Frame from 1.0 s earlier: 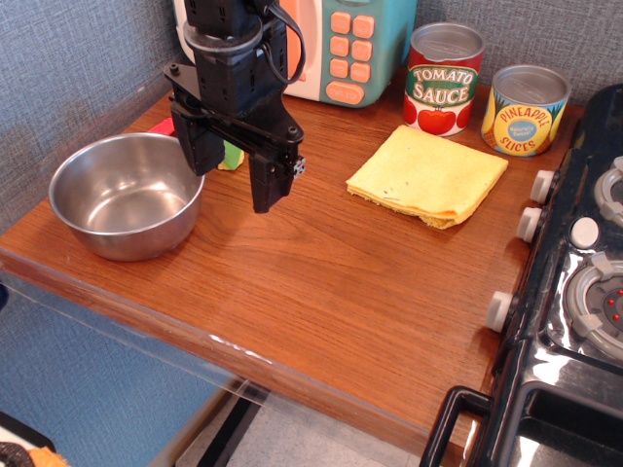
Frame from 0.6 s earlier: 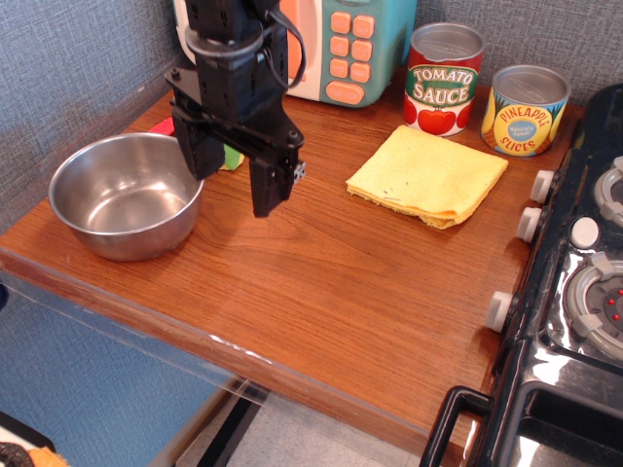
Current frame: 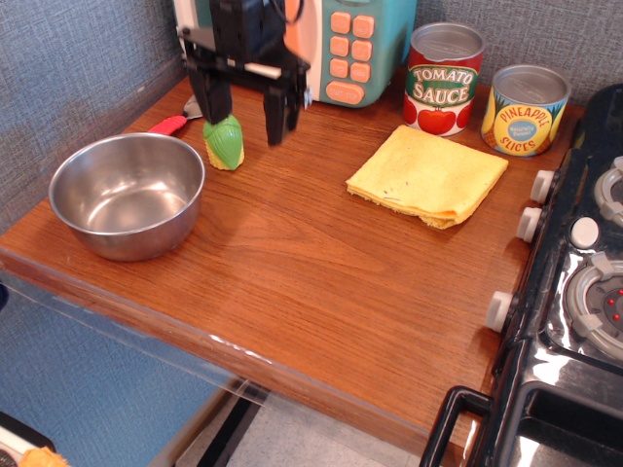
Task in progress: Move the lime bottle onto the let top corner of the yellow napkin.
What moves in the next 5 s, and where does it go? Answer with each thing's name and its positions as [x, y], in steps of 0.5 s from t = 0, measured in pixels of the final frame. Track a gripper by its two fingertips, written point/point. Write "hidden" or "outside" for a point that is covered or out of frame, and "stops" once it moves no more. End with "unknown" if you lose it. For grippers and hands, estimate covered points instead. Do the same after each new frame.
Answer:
green and yellow toy corn (lime bottle): [224, 140] [224, 140] [224, 140] [224, 140] [227, 142] [317, 103] [391, 105] [394, 142] [399, 152] stops
black robot gripper: [216, 123]/[275, 143] [202, 101]/[260, 119] [191, 96]/[247, 112] [192, 130]/[246, 146] [201, 144]/[246, 156] [290, 107]/[339, 118] [364, 112]/[413, 124] [364, 141]/[416, 160] [373, 137]/[430, 159] [289, 120]/[349, 140] [233, 106]/[293, 126]

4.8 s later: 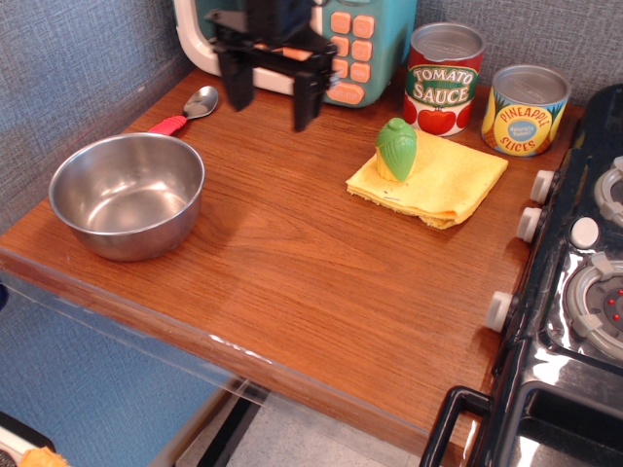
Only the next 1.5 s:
black robot gripper: [239, 109]/[300, 129] [223, 102]/[282, 122] [206, 95]/[265, 114] [206, 95]/[264, 114]

